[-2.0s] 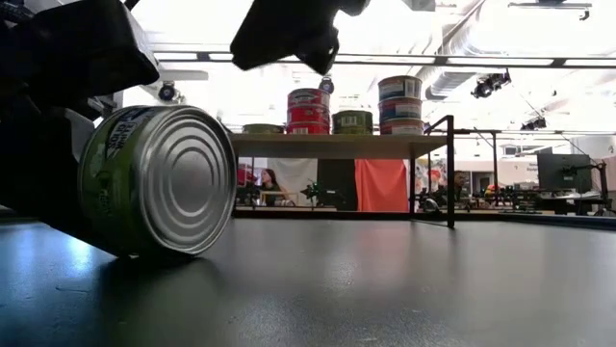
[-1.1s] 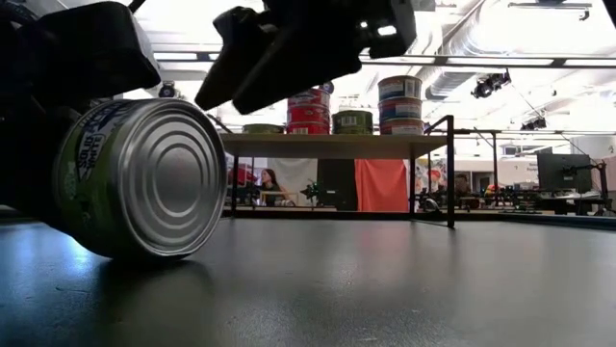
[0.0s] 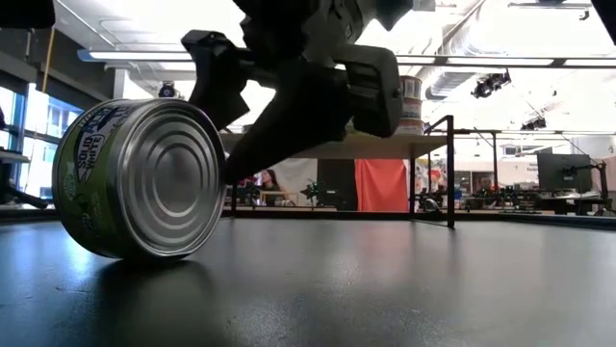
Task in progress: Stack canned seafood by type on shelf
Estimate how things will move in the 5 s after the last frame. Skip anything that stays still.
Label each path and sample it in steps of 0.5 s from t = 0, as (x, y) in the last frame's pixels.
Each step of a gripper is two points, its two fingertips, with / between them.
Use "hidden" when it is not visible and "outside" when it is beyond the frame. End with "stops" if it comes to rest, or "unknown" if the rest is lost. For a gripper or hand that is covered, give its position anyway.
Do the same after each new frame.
green tuna can: (140, 179) (138, 179) (138, 180) (140, 182) (142, 185) (152, 144) (168, 75) (184, 6) (257, 66) (251, 102) (259, 104)
right gripper: (181, 140)/(223, 182) (174, 143)/(219, 185) (171, 142)/(202, 176) (171, 138)/(177, 159) (171, 135)/(152, 142) (177, 103)/(151, 104) (186, 52)/(165, 52) (194, 2)/(179, 0) (269, 64)/(261, 70) (262, 96)/(256, 111) (267, 97)/(262, 117)

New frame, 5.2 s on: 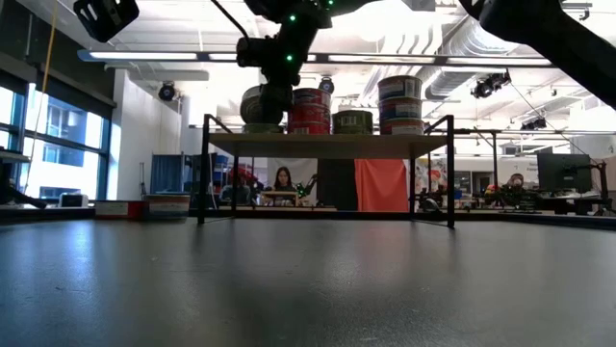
green tuna can: (262, 105) (263, 108) (264, 112) (265, 114) stops
blue can with red stripe: (167, 207) (167, 207) (167, 207) (167, 207) (167, 207) (167, 207) (167, 207) (167, 207) (166, 207) (149, 207) (138, 208)
left gripper: outside outside outside outside outside outside (144, 103)/(148, 101) (151, 178)/(155, 176) (161, 195)/(165, 193) (145, 197)/(149, 195) (134, 197)/(139, 196)
right gripper: (269, 97)/(265, 120) (268, 99)/(264, 120) (268, 101)/(263, 121) (267, 89)/(259, 106) (267, 57)/(249, 67) (275, 25)/(257, 29) outside outside outside outside outside

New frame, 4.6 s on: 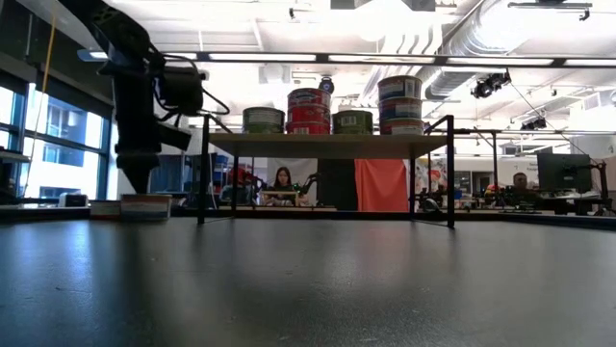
blue can with red stripe: (145, 207) (137, 208) (109, 209) (114, 212) (217, 217) (266, 218) (272, 218) (272, 218) (272, 218) (268, 214) (253, 206)
left gripper: (141, 197)/(144, 196) (133, 197)/(138, 196) (106, 194)/(110, 193) (119, 187)/(123, 185) (243, 187)/(248, 183) (248, 131)/(254, 128) (133, 109)/(179, 84) (147, 105)/(207, 87) (192, 153)/(218, 143) (214, 184)/(222, 174) (207, 191)/(216, 180)
right gripper: outside outside outside outside (551, 64)/(556, 68) (538, 104)/(543, 109) (394, 77)/(399, 82) (351, 78)/(355, 81) (346, 170)/(355, 177) (334, 210)/(344, 219) (321, 169)/(329, 178)

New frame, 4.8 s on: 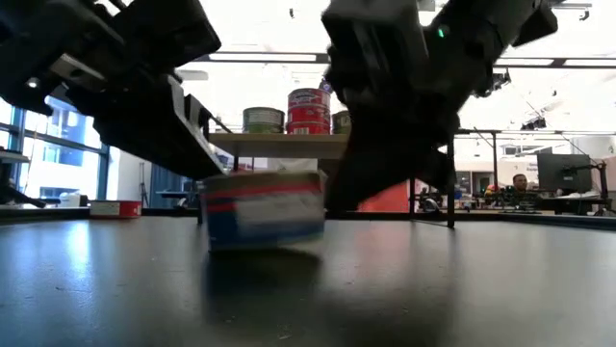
blue can with red stripe: (264, 211) (238, 199) (219, 189) (225, 191) (224, 182) (210, 138) (295, 64) (368, 27) (392, 35) (406, 51) (403, 57)
left gripper: (218, 190)/(227, 179) (192, 191)/(200, 180) (152, 183)/(159, 172) (82, 132)/(90, 125) (53, 94)/(78, 83) (17, 103)/(116, 84) (64, 104)/(156, 94) (185, 88)/(266, 29) (199, 89)/(283, 24) (184, 95)/(273, 39) (180, 96)/(270, 42)
right gripper: (322, 204)/(331, 214) (319, 117)/(326, 123) (288, 39)/(295, 43) (209, 62)/(232, 75) (214, 149)/(263, 172) (214, 121)/(235, 143) (298, 52)/(305, 66) (371, 20)/(370, 30) (397, 28)/(395, 39) (414, 43)/(412, 55) (411, 49)/(408, 63)

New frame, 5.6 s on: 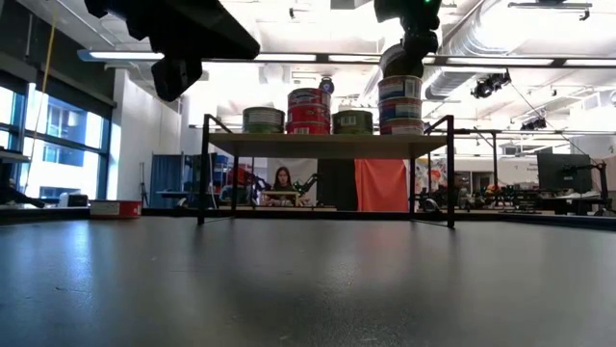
red tuna can: (115, 209) (115, 209) (115, 209) (115, 209) (115, 209) (113, 209) (109, 209) (77, 210) (30, 212) (14, 214) (193, 219)
left gripper: (167, 101)/(259, 51) (162, 105)/(252, 62) (157, 110)/(245, 73) (148, 116)/(224, 88) (124, 127)/(148, 117) (110, 153)/(114, 151) (101, 189)/(106, 188) (68, 202)/(74, 201) (19, 200)/(23, 200) (0, 199)/(2, 198) (139, 186)/(206, 192)
right gripper: (409, 53)/(407, 71) (409, 54)/(406, 72) (407, 45)/(402, 58) (404, 37)/(399, 43) outside outside outside outside outside outside outside

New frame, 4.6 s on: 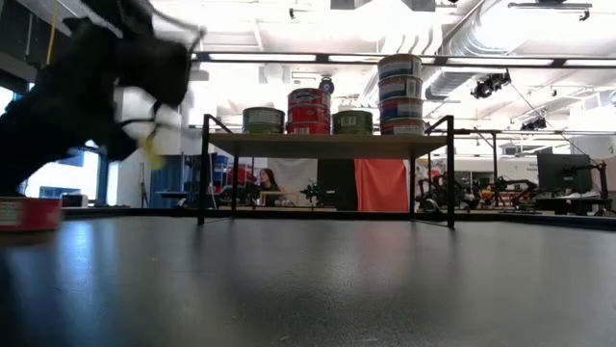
red tuna can: (15, 214) (237, 221) (290, 223) stops
left gripper: (0, 199)/(2, 198) (173, 183)/(257, 191) (282, 89)/(377, 42) (223, 116)/(232, 109) (247, 166)/(254, 157) (249, 186)/(256, 178) (258, 190)/(264, 181) (261, 201)/(268, 194) (261, 202)/(268, 196) (259, 200)/(265, 194) (254, 196)/(261, 189)
right gripper: outside outside outside (454, 17)/(478, 53) (410, 158)/(419, 163) (442, 210)/(449, 215) (402, 192)/(410, 196) (353, 226)/(363, 231) (350, 226)/(358, 232) stops

